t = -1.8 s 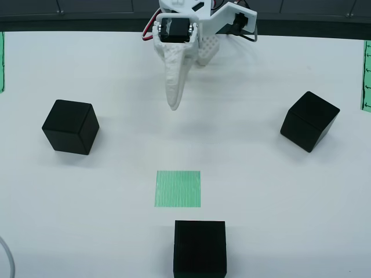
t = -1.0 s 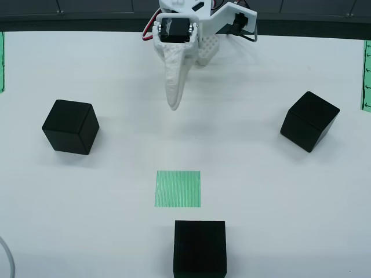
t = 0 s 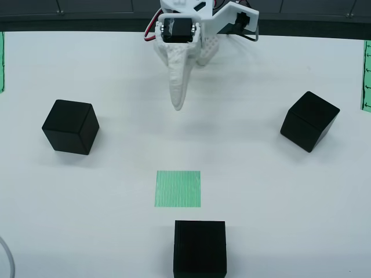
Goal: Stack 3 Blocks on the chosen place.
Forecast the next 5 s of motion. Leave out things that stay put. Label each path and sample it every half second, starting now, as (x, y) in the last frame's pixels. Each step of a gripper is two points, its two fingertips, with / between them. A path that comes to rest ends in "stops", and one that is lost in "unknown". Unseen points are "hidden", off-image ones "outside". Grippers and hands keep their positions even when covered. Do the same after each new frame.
black cube: (200, 251) (200, 251) (200, 251) (200, 251) (200, 251) (200, 251) (200, 251) (200, 251) (200, 249) (201, 244) (202, 239)
gripper: (177, 111)/(177, 111) (199, 115)/(199, 115) (226, 96)/(231, 91) (266, 72)/(300, 65) (258, 89)/(300, 105) (259, 106)/(302, 126) (171, 157)/(194, 207) (176, 192)/(179, 256) (187, 208)/(193, 274) (187, 216)/(191, 277) (189, 220)/(192, 270)

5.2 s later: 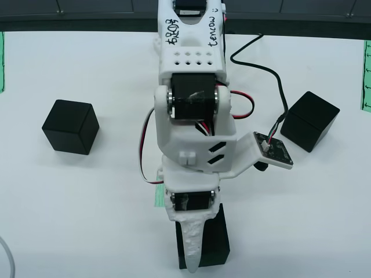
black cube: (202, 237) (205, 229) (200, 203) (178, 180) (174, 177) stops
gripper: (189, 220)/(192, 268) (191, 211)/(195, 249) (188, 182)/(191, 217) (169, 159)/(170, 191) (164, 157)/(163, 189) (164, 155)/(163, 204) (274, 99)/(330, 115) (306, 95)/(359, 119) (296, 95)/(347, 126) (285, 100)/(331, 133) (282, 111)/(310, 134)

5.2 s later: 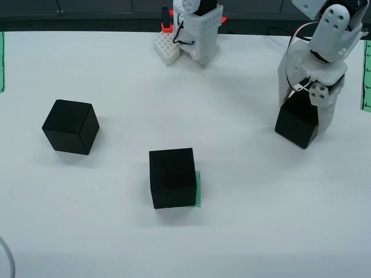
black cube: (302, 118) (276, 119) (225, 123) (178, 130) (169, 138) (167, 141) (160, 147) (154, 149) stops
gripper: (284, 111)/(311, 132) (269, 107)/(295, 130) (198, 113)/(209, 140) (167, 115)/(169, 143) (161, 123)/(162, 153) (159, 126)/(159, 156) (157, 125)/(158, 166) (139, 116)/(144, 155) (88, 84)/(79, 115) (67, 66)/(47, 99) (76, 93)/(63, 132)

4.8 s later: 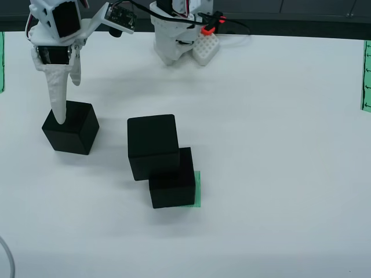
black cube: (71, 127) (71, 127) (71, 127) (68, 126) (67, 96) (94, 54) (129, 94) (163, 120) (156, 115) (149, 113) (145, 116)
gripper: (78, 86)/(65, 124) (72, 101)/(58, 141) (79, 113)/(71, 148) (76, 113)/(69, 137) (66, 87)/(69, 105) (70, 47)/(105, 54) (104, 93)/(147, 99) (139, 122)/(182, 126) (133, 116)/(176, 122) (124, 111)/(167, 118) (120, 118)/(162, 126)

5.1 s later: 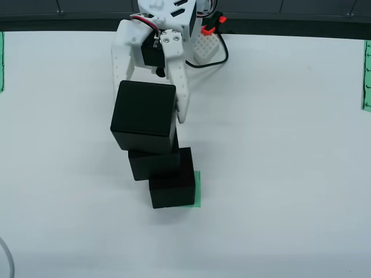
black cube: (144, 117) (148, 118) (150, 120) stops
gripper: (121, 119)/(162, 127) (124, 120)/(167, 127) (124, 118)/(182, 129) (122, 107)/(186, 119) (121, 73)/(184, 80) (141, 22)/(142, 22) (158, 69)/(158, 69) (162, 105)/(162, 105) (164, 110)/(164, 110) stops

